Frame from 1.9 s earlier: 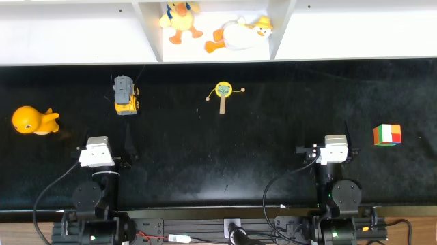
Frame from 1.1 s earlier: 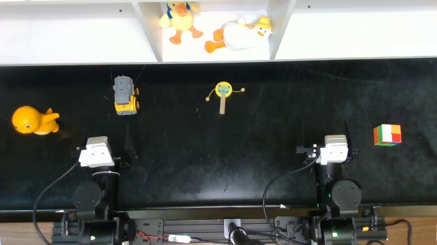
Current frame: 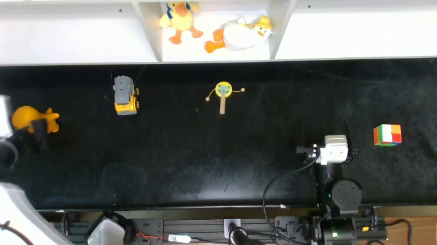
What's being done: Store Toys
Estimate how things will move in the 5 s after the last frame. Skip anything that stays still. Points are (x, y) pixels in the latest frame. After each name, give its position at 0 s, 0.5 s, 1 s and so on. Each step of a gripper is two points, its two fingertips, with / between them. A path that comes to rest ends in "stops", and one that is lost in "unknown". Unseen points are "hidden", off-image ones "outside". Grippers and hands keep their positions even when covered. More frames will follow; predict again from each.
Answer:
orange dinosaur toy: (36, 120) (36, 120) (36, 120) (36, 120) (34, 119) (28, 103) (42, 65) (44, 43) (45, 42) stops
robot's left gripper: (2, 128)/(44, 120) outside/(37, 128) outside/(35, 121) (13, 118)/(46, 117) (24, 122)/(35, 121) (12, 109)/(18, 107) (30, 66)/(36, 65) (32, 41)/(40, 40) (32, 45)/(40, 44) (33, 44)/(41, 43) (35, 38)/(44, 37)

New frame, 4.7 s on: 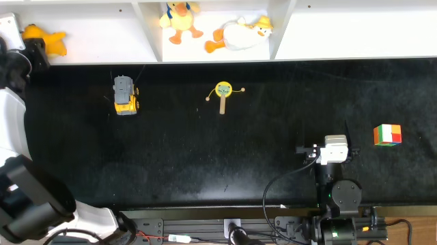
grey and yellow toy truck: (126, 95) (126, 95) (126, 95) (126, 95) (126, 95) (127, 95) (122, 97) (116, 65) (116, 42) (118, 35) (118, 35)
robot's left gripper: (33, 42)/(41, 40) (30, 40)/(51, 36) (29, 51)/(62, 43) (82, 94)/(116, 91) (114, 97)/(144, 99) (118, 96)/(134, 97) (110, 98)/(126, 98) (97, 62)/(114, 63) (105, 30)/(122, 32) (92, 58)/(128, 60) (82, 104)/(123, 103)

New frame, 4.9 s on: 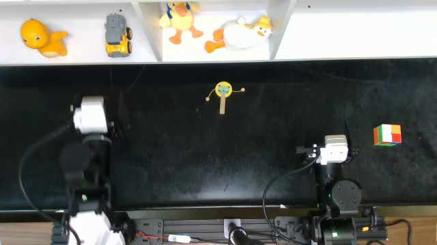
yellow rattle drum with wooden handle: (224, 95) (224, 95) (224, 95) (224, 95) (224, 95) (224, 95) hidden hidden hidden (311, 95) (316, 55)
robot's left gripper: (81, 93)/(121, 92) (92, 127)/(131, 126) stops
robot's right gripper: (304, 123)/(344, 120) (304, 123)/(344, 120) (304, 123)/(344, 120) (301, 123)/(341, 120) (251, 128)/(285, 117) (210, 113)/(242, 106) (222, 109)/(238, 107) (223, 108)/(236, 107) (235, 109)/(237, 109) (310, 112)/(313, 113) (316, 60)/(319, 60)

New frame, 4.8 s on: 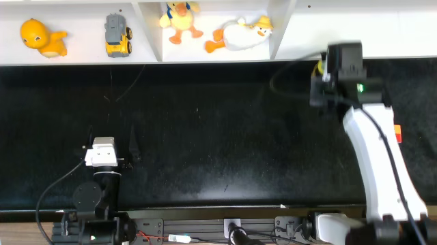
yellow rattle drum with wooden handle: (325, 73) (302, 29) (300, 30) stops
multicoloured puzzle cube: (387, 135) (387, 135) (387, 135) (387, 135) (387, 135) (387, 135) (387, 135) hidden (387, 135) (387, 135) (382, 125)
robot's right gripper: (326, 88)/(330, 88) (303, 44)/(306, 44) (296, 47)/(307, 45) (288, 66)/(321, 60) (302, 98)/(338, 93) (312, 120)/(353, 116) (314, 112)/(356, 107) (358, 121)/(401, 118) (365, 134)/(403, 131) (375, 138)/(412, 141) (378, 137)/(402, 141)

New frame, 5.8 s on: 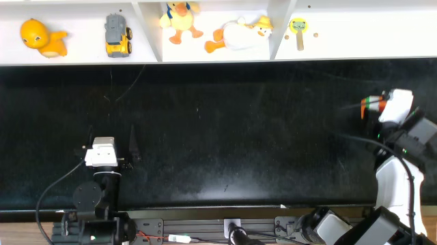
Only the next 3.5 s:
multicoloured puzzle cube: (374, 108) (383, 53) (370, 32) (364, 29) stops
robot's right gripper: (369, 108)/(387, 110) (383, 51)/(402, 52) (357, 37)/(392, 37) (340, 87)/(379, 87) (303, 117)/(341, 115) (306, 123)/(345, 123) stops

